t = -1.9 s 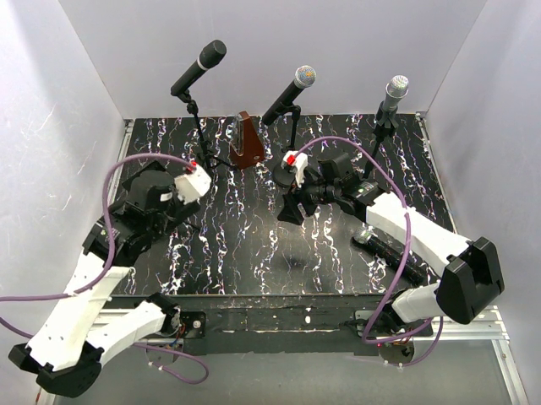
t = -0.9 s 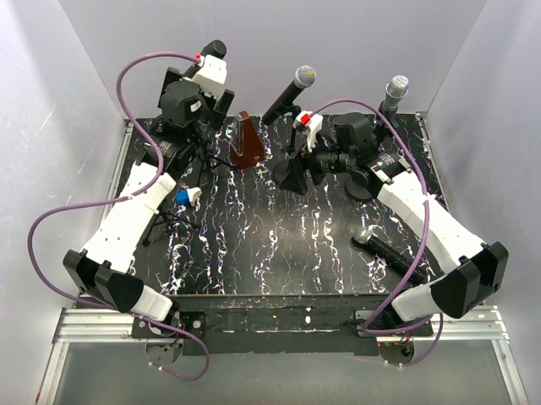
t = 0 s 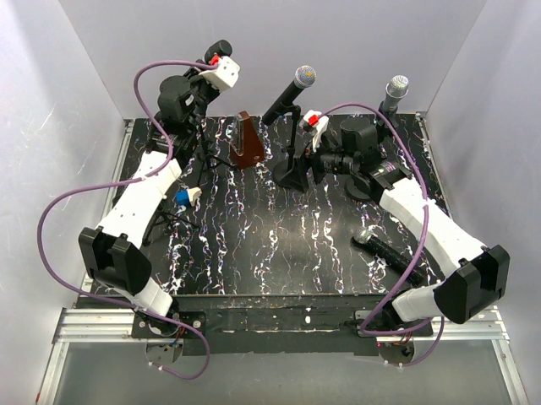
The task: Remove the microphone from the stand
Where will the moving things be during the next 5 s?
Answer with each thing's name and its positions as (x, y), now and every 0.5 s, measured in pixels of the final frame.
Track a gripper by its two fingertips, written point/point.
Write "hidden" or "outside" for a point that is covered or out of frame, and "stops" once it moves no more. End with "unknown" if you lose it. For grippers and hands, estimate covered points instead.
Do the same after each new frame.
black microphone with white band: (204, 68) (212, 72) (215, 85) (222, 110) (225, 126) (226, 128) (227, 149) (232, 125) (236, 110) (240, 100) (246, 93)
black tripod microphone stand: (205, 143) (210, 147) (231, 165) (241, 184) (242, 200) (240, 205) (239, 207) (240, 202) (244, 201) (250, 202) (254, 202)
robot's left gripper: (197, 70)/(204, 74) (207, 71)/(214, 78) (213, 86)/(220, 92) (228, 109)/(234, 117) (229, 119)/(235, 128) (227, 127)/(232, 137) (228, 136)/(232, 146) (235, 109)/(241, 118) (204, 73)/(213, 82) (214, 81)/(223, 88) (245, 100)/(251, 107)
robot's right gripper: (280, 180)/(294, 163) (275, 180)/(287, 164) (261, 166)/(272, 150) (238, 173)/(247, 158) (233, 173)/(234, 171) (229, 176)/(229, 176) (230, 176)/(230, 176) (235, 168)/(235, 167) (238, 175)/(238, 173) (269, 194)/(274, 173) (261, 132)/(271, 108)

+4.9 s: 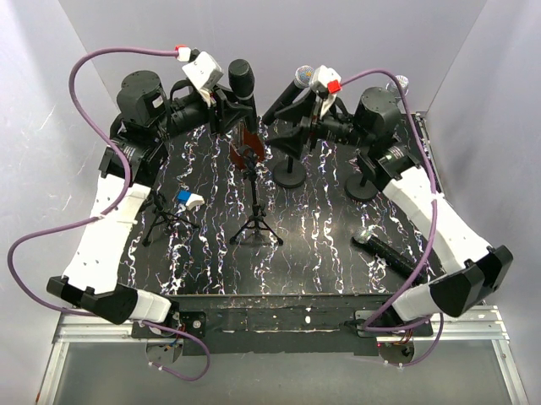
black microphone with white band: (244, 94) (253, 86) (261, 79) (280, 69) (319, 105) (350, 190) (353, 219) (356, 248) (358, 267) (358, 264) (359, 261)
robot's left gripper: (243, 100)/(249, 107) (247, 102)/(253, 109) (237, 89)/(258, 113) (199, 74)/(234, 100) (164, 79)/(204, 99) (162, 77)/(201, 99) (153, 67)/(194, 86) (156, 56)/(197, 79) (164, 59)/(203, 82) (167, 69)/(204, 93) (200, 135)/(223, 167)
robot's right gripper: (265, 138)/(274, 114) (243, 125)/(252, 106) (245, 115)/(249, 105) (269, 88)/(277, 76) (315, 131)/(324, 120) (360, 234)/(368, 225) (372, 279)/(378, 269) (368, 282)/(373, 273) (366, 279)/(371, 271) (359, 267)/(368, 254) (346, 236)/(361, 216)

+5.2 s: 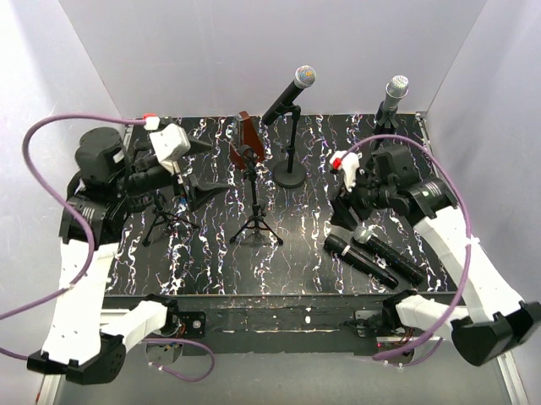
robot's left gripper: (213, 149)/(229, 183) (239, 150)/(249, 163) (250, 153)/(251, 154) (253, 151)/(256, 153) (255, 153)/(258, 155) (255, 152)/(258, 154) (255, 153)/(258, 154) (252, 150)/(255, 152) (247, 148)/(250, 149) (248, 153)/(251, 155) (250, 155)/(252, 156)
robot's right gripper: (330, 221)/(342, 202) (303, 199)/(314, 184) (277, 211)/(286, 198) (258, 199)/(266, 195) (256, 201)/(262, 199) (256, 204)/(260, 200) (261, 207)/(263, 206) (261, 208)/(263, 203) (261, 202)/(261, 190) (264, 204)/(267, 185) (263, 214)/(271, 204)

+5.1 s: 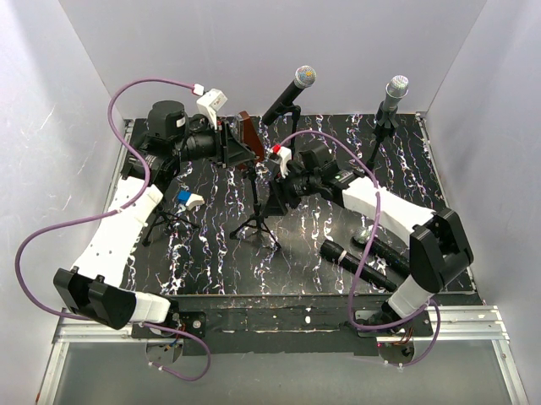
black tripod microphone stand: (254, 202) (254, 202) (254, 202) (254, 202) (255, 202) (255, 203) (256, 204) (256, 207) (256, 213) (255, 215) (240, 196)
robot's left gripper: (250, 155)/(253, 156) (251, 156)/(253, 158) (251, 157)/(253, 158) (251, 157)/(253, 158) (251, 157)/(253, 158) (251, 156)/(253, 157) (251, 155)/(253, 157) (244, 146)/(257, 163) (243, 186)/(255, 201) (257, 193)/(260, 198) (241, 180)/(244, 183)
robot's right gripper: (263, 213)/(271, 204) (271, 223)/(281, 216) (260, 207)/(271, 201) (263, 216)/(274, 207) (274, 218)/(287, 208) (263, 208)/(275, 199) (273, 220)/(286, 210) (301, 232)/(313, 220) (300, 229)/(310, 215) (301, 231)/(312, 217) (298, 227)/(308, 213)

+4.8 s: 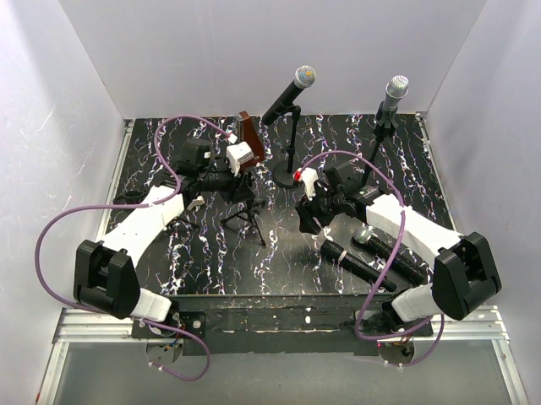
black tripod microphone stand: (248, 210) (230, 177) (221, 155) stops
black microphone with silver mesh head: (290, 94) (290, 94) (290, 94) (290, 94) (290, 92) (289, 92) (287, 94) (287, 94) (279, 108) (272, 119) (268, 126)
black round-base microphone stand: (290, 154) (290, 154) (290, 154) (290, 154) (290, 154) (289, 154) (288, 154) (288, 154) (289, 173) (286, 188) (279, 194)
robot's left gripper: (250, 192)/(253, 196) (232, 161)/(236, 163) (215, 136)/(219, 138) (211, 119)/(232, 131) (287, 92)/(300, 116) (291, 99)/(305, 118) (282, 81)/(299, 104) (294, 89)/(303, 101) (287, 100)/(294, 108) (278, 120)/(284, 128) (275, 132)/(281, 139)
robot's right gripper: (300, 229)/(311, 215) (298, 228)/(308, 214) (303, 227)/(313, 214) (310, 224)/(321, 212) (308, 216)/(320, 204) (307, 216)/(319, 205) (307, 217)/(319, 206) (306, 215)/(317, 204) (309, 212)/(320, 200) (295, 197)/(305, 185) (278, 184)/(286, 171)

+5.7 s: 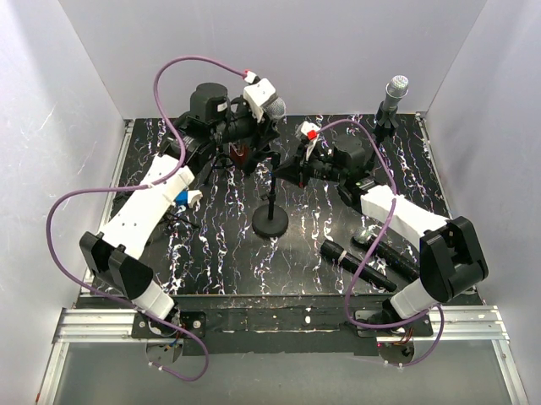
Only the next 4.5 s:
black microphone with silver mesh head: (262, 134) (232, 74) (241, 91) (252, 103) (258, 109) (272, 110) (338, 146) (372, 196) (394, 230) (391, 234)
robot's left gripper: (271, 124)/(277, 132) (237, 46)/(247, 57) (250, 82)/(258, 91) (262, 94)/(269, 101) (267, 102)/(273, 108) (258, 94)/(278, 115) (253, 97)/(271, 127) (253, 98)/(271, 128) (253, 99)/(271, 129) (255, 112)/(269, 143)
robot's right gripper: (274, 171)/(274, 170) (268, 166)/(268, 166) (274, 176)/(285, 156) (257, 139)/(266, 122) (248, 132)/(253, 120) (261, 123)/(266, 115) (342, 172)/(350, 161) (388, 217)/(395, 209) (396, 242)/(404, 233) (395, 230)/(411, 214)

